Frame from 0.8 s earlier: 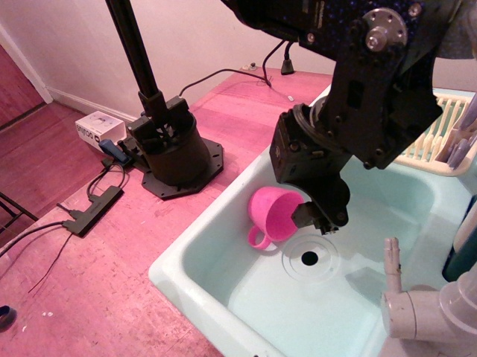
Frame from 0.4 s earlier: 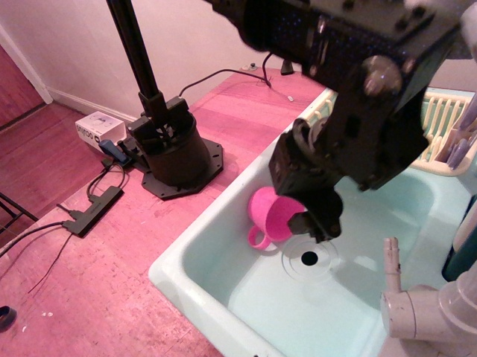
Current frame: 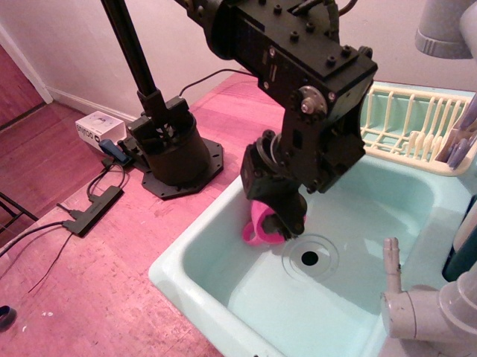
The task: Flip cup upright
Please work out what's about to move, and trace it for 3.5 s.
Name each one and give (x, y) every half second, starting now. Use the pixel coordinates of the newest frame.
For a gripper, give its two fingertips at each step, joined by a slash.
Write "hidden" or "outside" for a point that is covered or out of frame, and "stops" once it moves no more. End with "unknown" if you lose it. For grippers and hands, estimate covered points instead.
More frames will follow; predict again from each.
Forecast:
pink plastic cup: (273, 219) (276, 223) (279, 227) (284, 228) (300, 219) (299, 226) (298, 232) (297, 237)
black robot gripper: (263, 222)/(267, 229) (260, 218)/(264, 225) (257, 214)/(261, 220) (255, 208)/(261, 215) (257, 197)/(270, 208) (260, 183)/(277, 204) (262, 169)/(285, 199) (264, 158)/(291, 196)

